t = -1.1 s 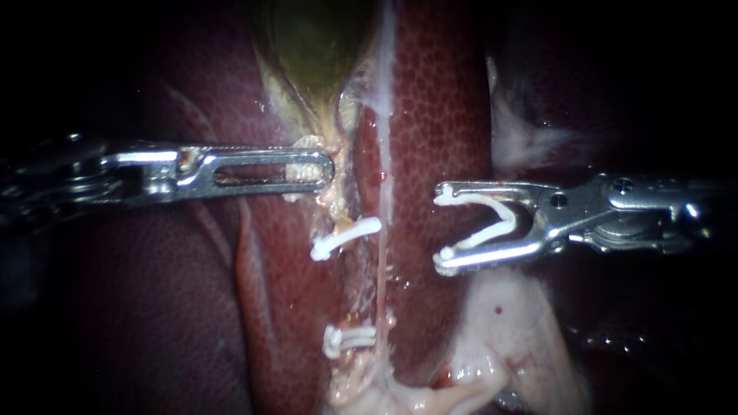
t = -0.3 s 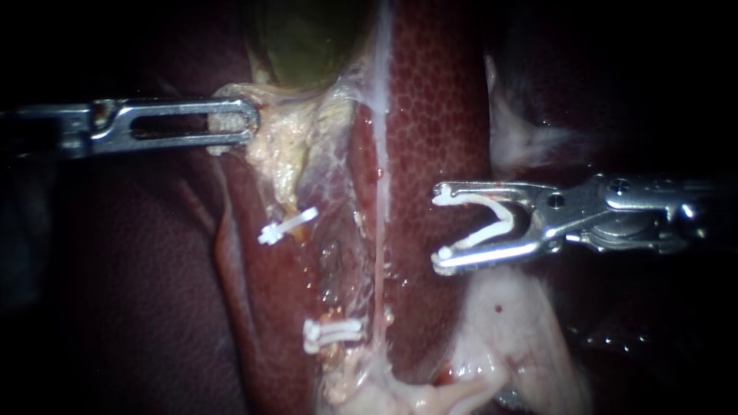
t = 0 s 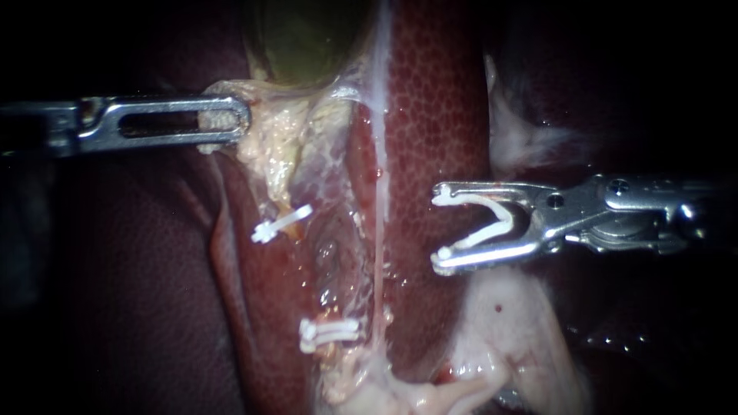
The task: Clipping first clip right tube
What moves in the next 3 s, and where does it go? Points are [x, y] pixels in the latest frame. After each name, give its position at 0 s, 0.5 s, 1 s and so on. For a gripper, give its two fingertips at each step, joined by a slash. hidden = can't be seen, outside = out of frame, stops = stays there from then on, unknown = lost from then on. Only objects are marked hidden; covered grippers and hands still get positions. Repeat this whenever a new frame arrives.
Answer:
white surgical clip: [475, 224] [448, 249] [408, 288] [371, 309] stops
right gripper: [436, 189]/[435, 267] [413, 218]/[410, 288] [379, 262]/[374, 320] [341, 288]/[343, 341] [341, 289]/[345, 341] [342, 306]/[345, 326] [343, 310]/[345, 324]

